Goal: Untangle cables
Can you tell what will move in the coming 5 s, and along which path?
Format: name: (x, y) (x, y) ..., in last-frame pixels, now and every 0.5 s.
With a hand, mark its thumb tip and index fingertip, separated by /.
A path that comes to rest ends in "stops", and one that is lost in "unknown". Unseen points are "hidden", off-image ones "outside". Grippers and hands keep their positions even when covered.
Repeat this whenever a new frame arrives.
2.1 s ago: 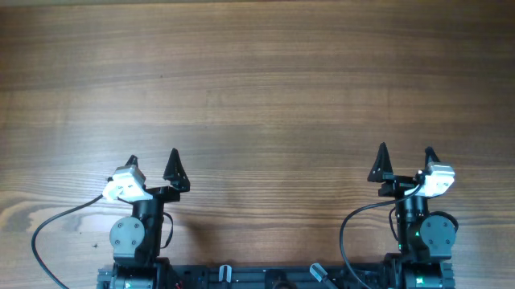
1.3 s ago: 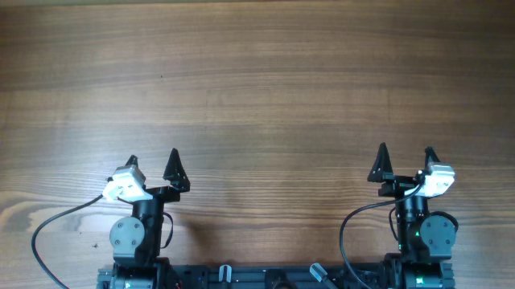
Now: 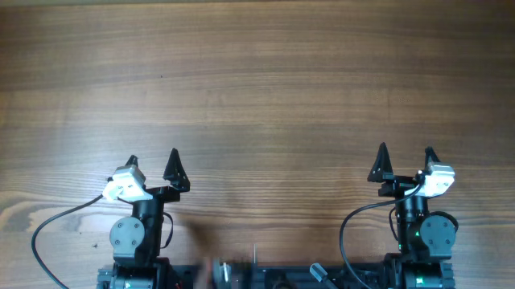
coiled black cable bundle: (237, 273) (251, 187) (262, 119) stops
human hand: (208, 259)/(223, 269) (216, 193)/(229, 200) (223, 140)/(234, 145) outside outside outside outside outside outside outside outside

